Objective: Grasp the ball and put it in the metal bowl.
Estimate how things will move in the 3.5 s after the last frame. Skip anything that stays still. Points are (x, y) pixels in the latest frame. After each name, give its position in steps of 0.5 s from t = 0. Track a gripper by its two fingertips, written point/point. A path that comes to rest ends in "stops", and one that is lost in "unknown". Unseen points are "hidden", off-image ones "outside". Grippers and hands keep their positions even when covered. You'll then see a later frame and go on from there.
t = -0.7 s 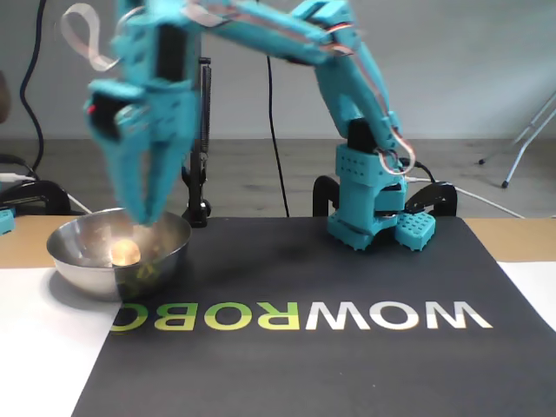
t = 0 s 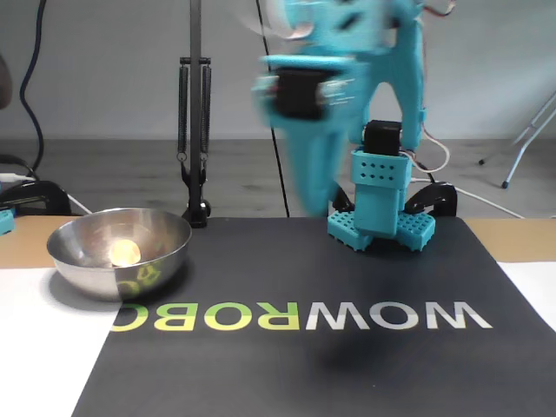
turquoise robot gripper: (314, 215)/(320, 215) (394, 235)/(396, 234) (457, 252)/(457, 251) (454, 254)/(454, 255) (451, 256)/(451, 260) (448, 259)/(448, 265) (444, 264)/(445, 270) (441, 269)/(442, 275)

